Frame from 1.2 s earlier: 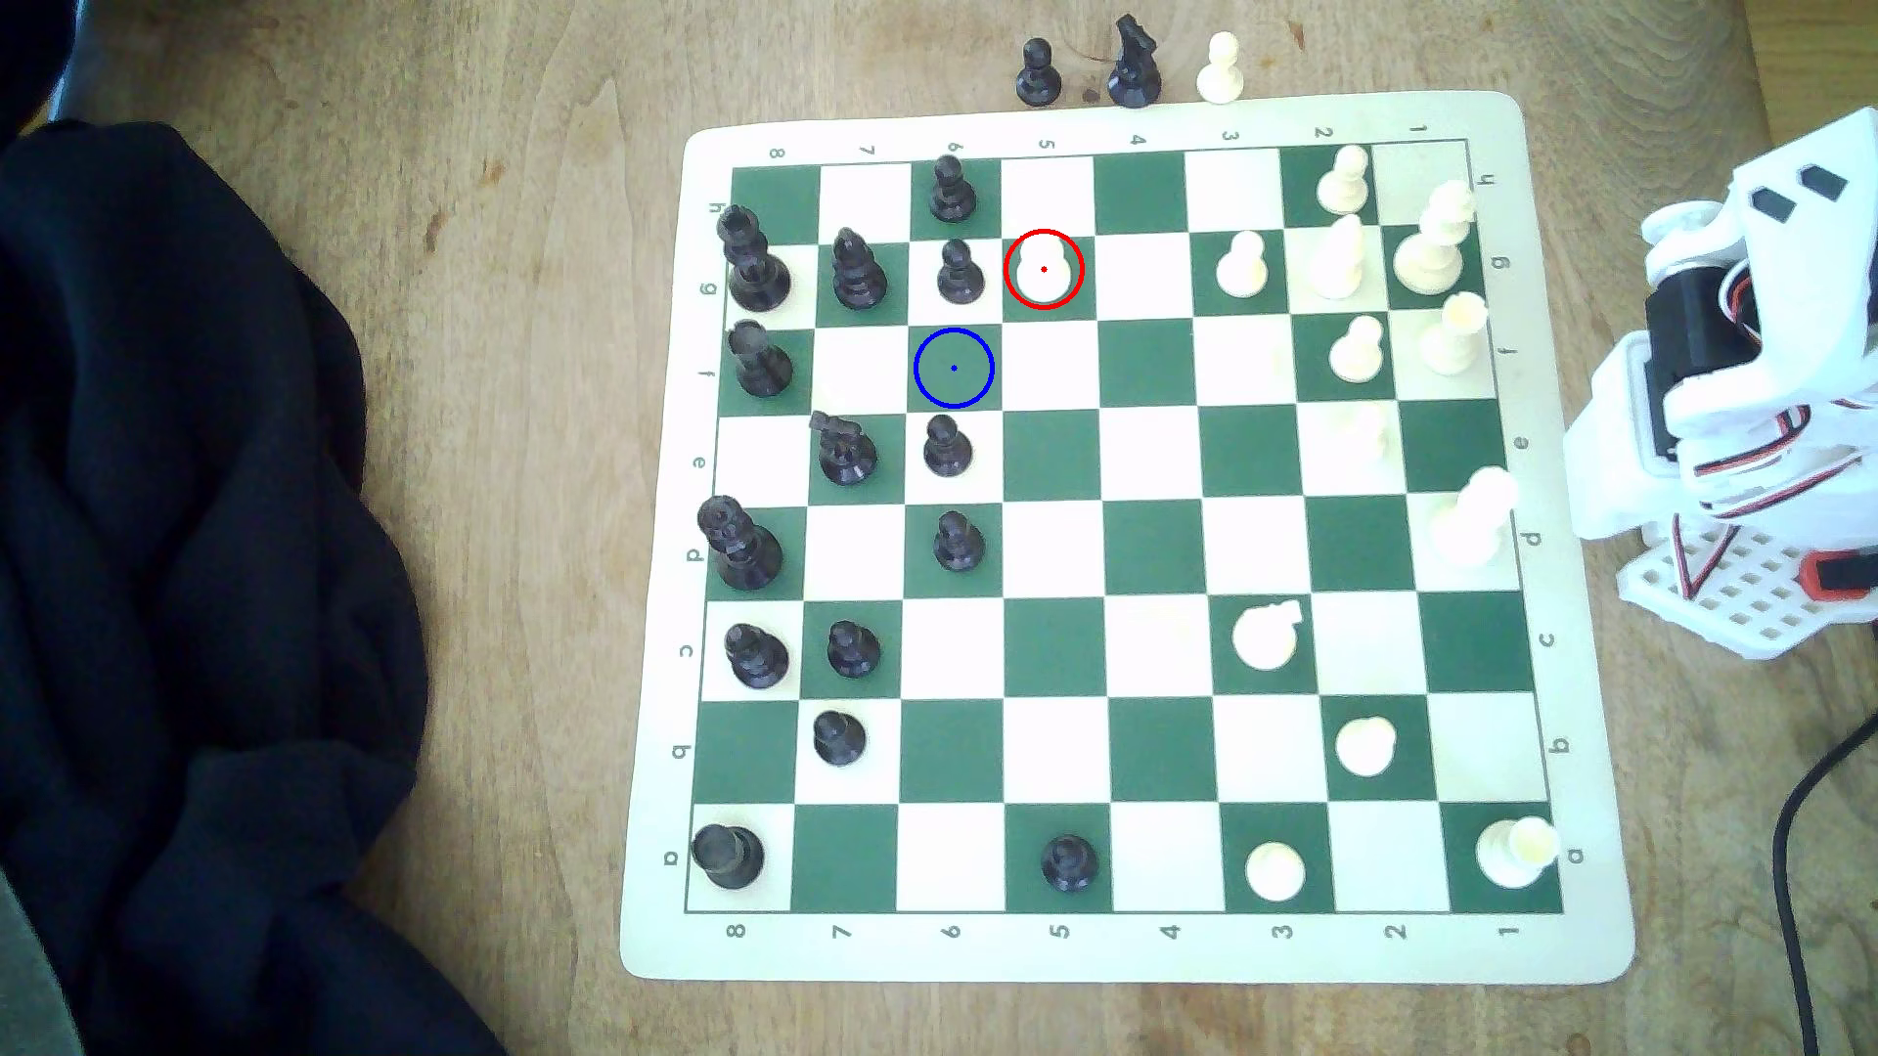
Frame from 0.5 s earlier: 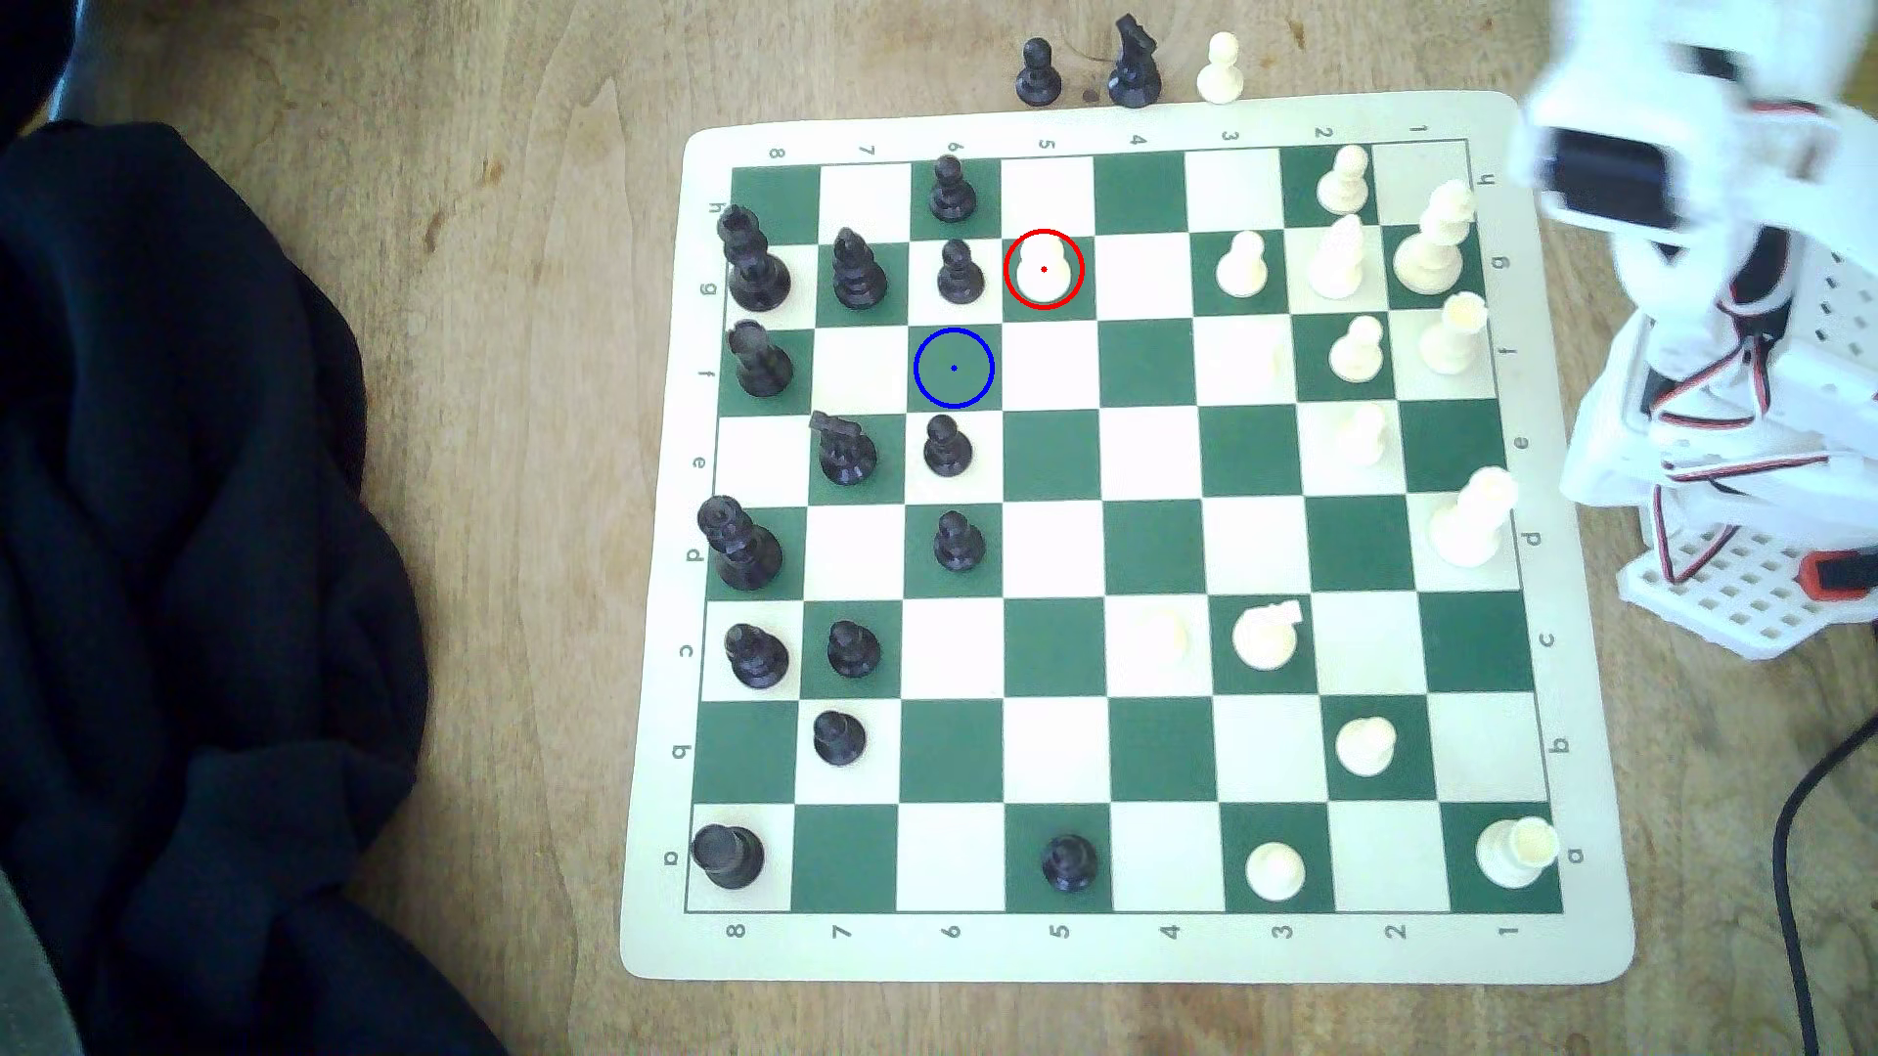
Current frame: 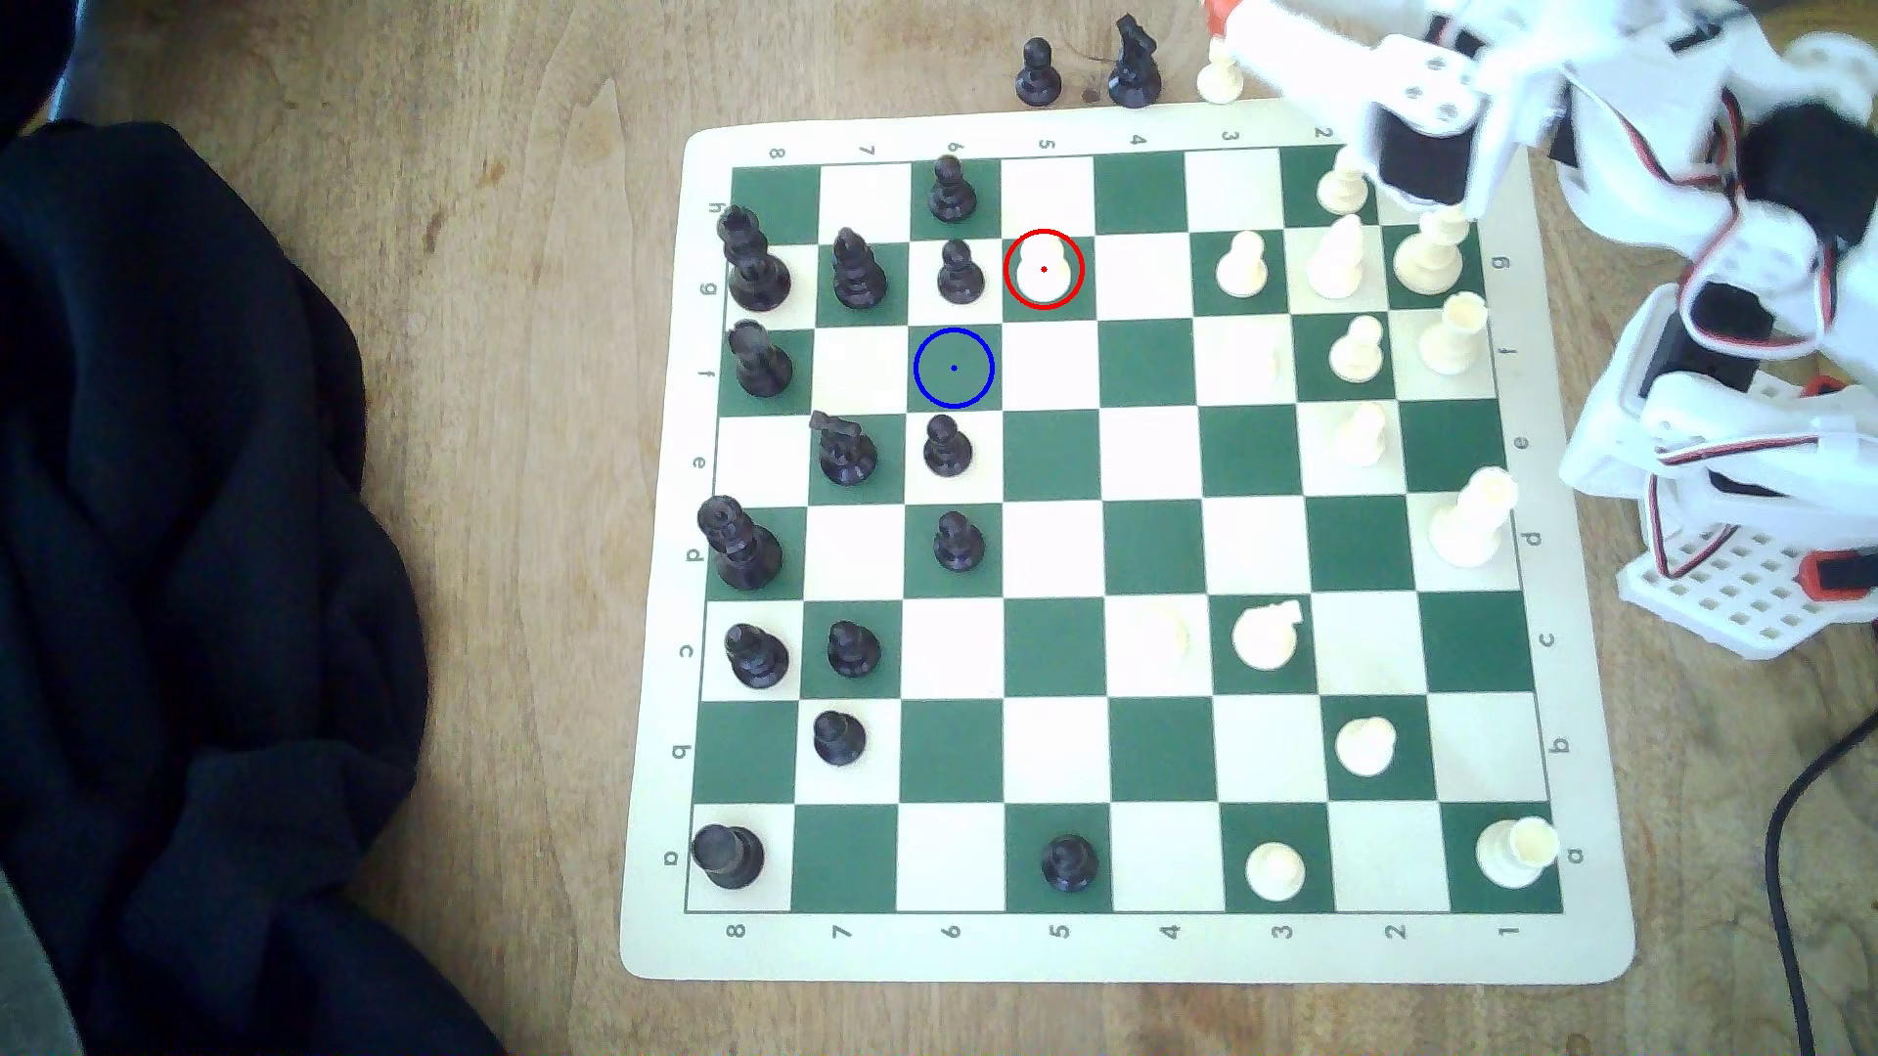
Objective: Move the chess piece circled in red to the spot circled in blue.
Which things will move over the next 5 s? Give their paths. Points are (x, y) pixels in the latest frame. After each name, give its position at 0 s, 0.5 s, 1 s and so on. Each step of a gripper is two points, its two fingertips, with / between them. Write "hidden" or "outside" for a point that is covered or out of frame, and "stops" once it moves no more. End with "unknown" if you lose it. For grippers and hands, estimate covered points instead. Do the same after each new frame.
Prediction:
white chess bishop: (1045, 267) (1045, 267) (1045, 267) (1045, 267) (1045, 267) (1045, 267) (1044, 264) (1042, 258) (1018, 280) (979, 320) (948, 336)
gripper: (1165, 48)/(1165, 48) (1127, 146)/(1132, 137) (1098, 246)/(1113, 217) (1069, 274)/(1090, 233) (1061, 287)/(1083, 245) (1024, 278)/(1046, 236) (1013, 275)/(1028, 247) (1014, 275)/(1024, 254) (997, 214)/(1007, 191) (945, 329)/(951, 304) (916, 351)/(923, 328)

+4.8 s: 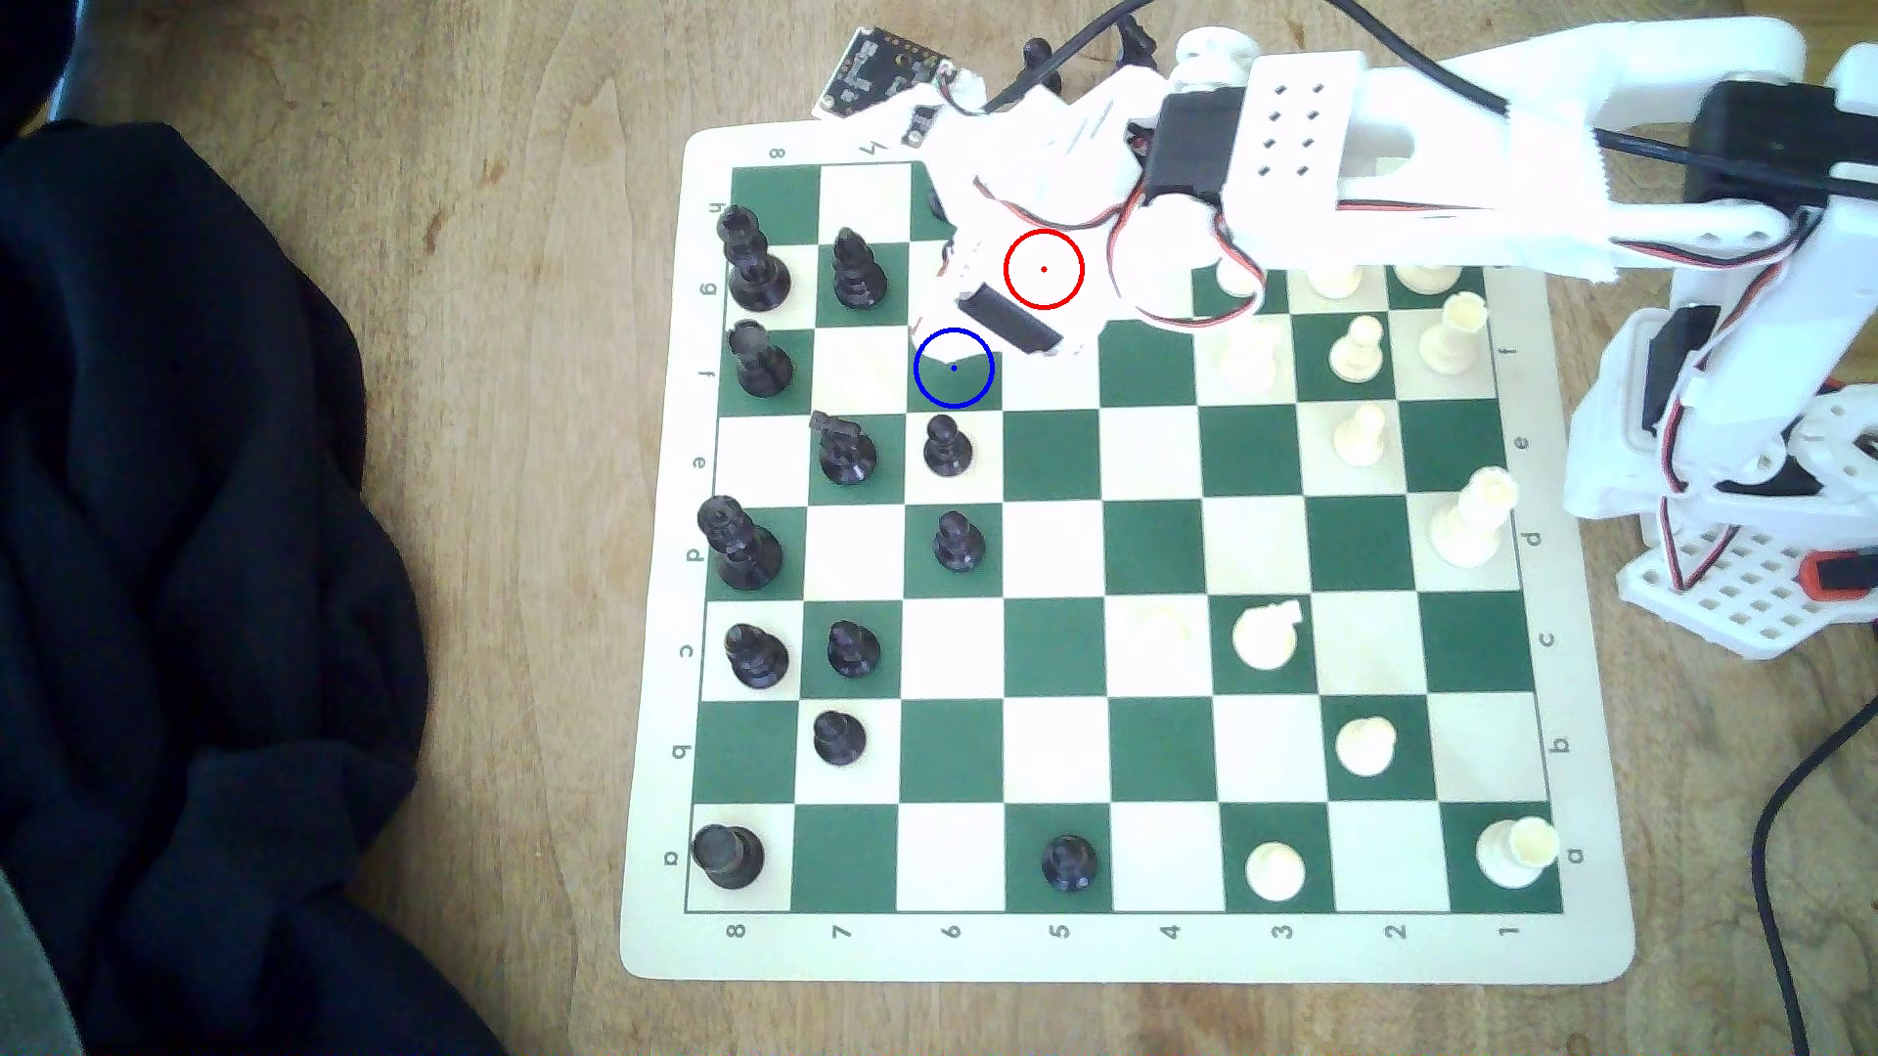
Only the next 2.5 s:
white chess bishop: (948, 329) (948, 346) (951, 355) stops
gripper: (917, 340)/(924, 316) (923, 355)/(930, 332) (925, 362)/(932, 339) (927, 367)/(934, 344) (933, 372)/(942, 340) (943, 345)/(959, 298)

